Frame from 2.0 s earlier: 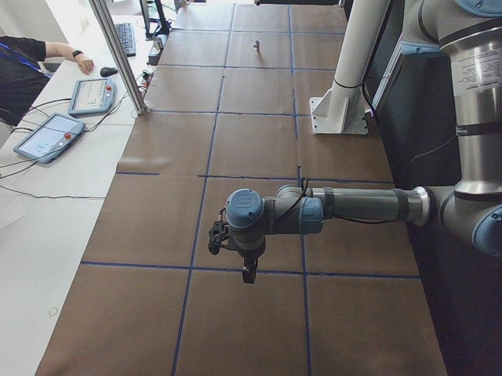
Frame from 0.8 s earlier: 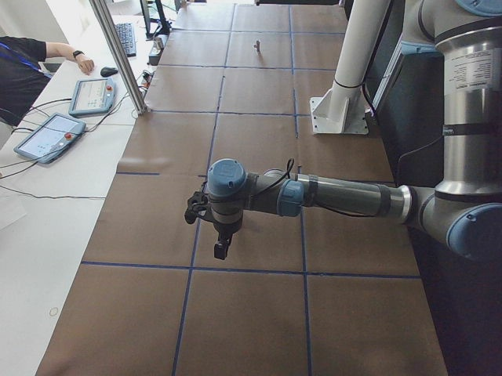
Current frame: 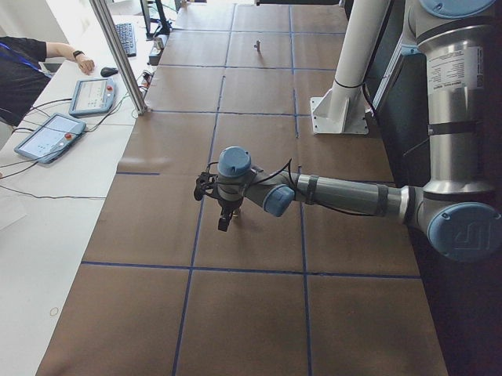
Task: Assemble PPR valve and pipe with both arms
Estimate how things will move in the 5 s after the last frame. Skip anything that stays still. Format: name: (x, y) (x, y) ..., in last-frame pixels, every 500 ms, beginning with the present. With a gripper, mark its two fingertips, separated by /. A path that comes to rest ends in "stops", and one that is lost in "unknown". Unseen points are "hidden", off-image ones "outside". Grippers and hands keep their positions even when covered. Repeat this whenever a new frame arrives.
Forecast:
white and brass PPR valve: (234, 207) (234, 207) (234, 207) (234, 207) (234, 207) (233, 205) (233, 203) (233, 199) (234, 167) (235, 134) (238, 113)
robot's left gripper: (224, 228)/(232, 205) (229, 214)/(233, 194) (234, 213)/(238, 193) (234, 211)/(238, 191) (233, 210)/(238, 192) (232, 212)/(236, 194) (233, 209)/(235, 199) (231, 200)/(233, 192) (225, 159)/(225, 152) (236, 121)/(235, 116) (240, 103)/(239, 99)

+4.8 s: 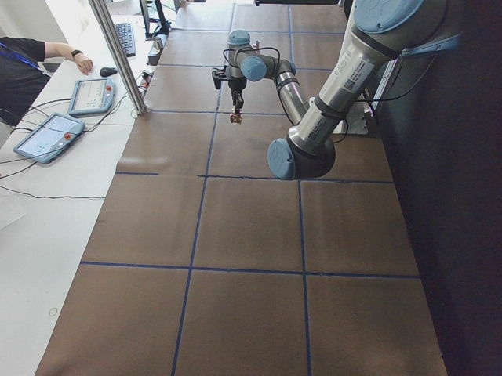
white and brass PPR valve: (236, 115) (241, 109) (244, 105) stops
robot's left gripper: (239, 107)/(237, 102) (243, 102)/(242, 98) (246, 105)/(245, 100) (246, 106)/(245, 100) (245, 106)/(244, 94) (233, 130)/(239, 116) (215, 192)/(228, 174) (227, 262)/(239, 236) (235, 277)/(245, 250) (236, 275)/(246, 248) (236, 273)/(246, 246)
robot's right gripper: (258, 8)/(257, 3) (258, 9)/(257, 3) (258, 9)/(257, 3) (258, 9)/(257, 3) (257, 9)/(256, 3) (254, 9)/(252, 4) (251, 10)/(248, 6) (246, 16)/(244, 11) (249, 32)/(248, 26) (257, 43)/(255, 35) (260, 48)/(257, 40)

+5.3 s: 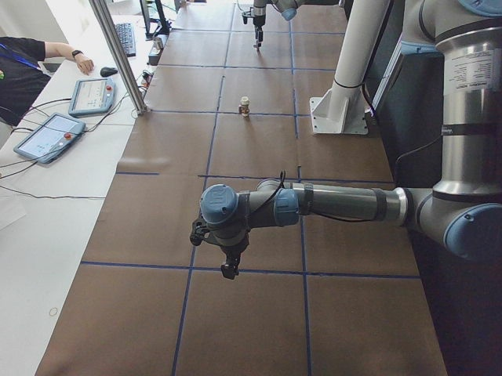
small metal pipe fitting: (257, 45) (256, 44) (253, 47) (244, 57) (236, 66) (238, 77) (239, 85) (242, 89) (245, 93) stops
robot's right gripper: (260, 49)/(258, 42) (259, 48)/(258, 45) (254, 47)/(253, 45) (241, 52)/(241, 50) (237, 69)/(240, 66) (239, 87)/(243, 84) (246, 93)/(249, 90) stops

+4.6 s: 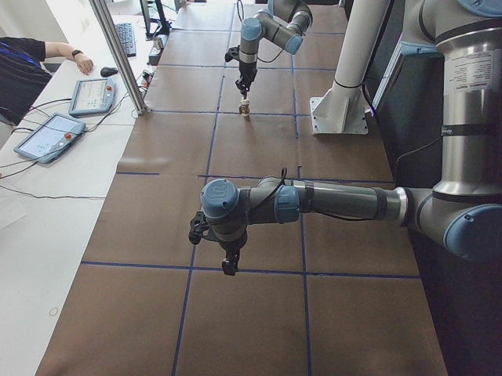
robot's left gripper: (235, 270)/(242, 242) (235, 269)/(242, 242) (235, 270)/(242, 242) (235, 270)/(242, 242) (234, 269)/(241, 242) (234, 269)/(241, 242) (235, 272)/(242, 244) (236, 275)/(244, 247) (235, 279)/(243, 251) (241, 282)/(247, 254) (244, 282)/(250, 254)
robot's right gripper: (244, 96)/(248, 93) (246, 97)/(249, 93) (246, 97)/(249, 94) (244, 101)/(248, 98) (240, 103)/(249, 94) (234, 92)/(242, 82) (222, 57)/(225, 48) (231, 22)/(229, 14) (254, 6)/outside (263, 7)/(260, 1) (262, 7)/(259, 1)

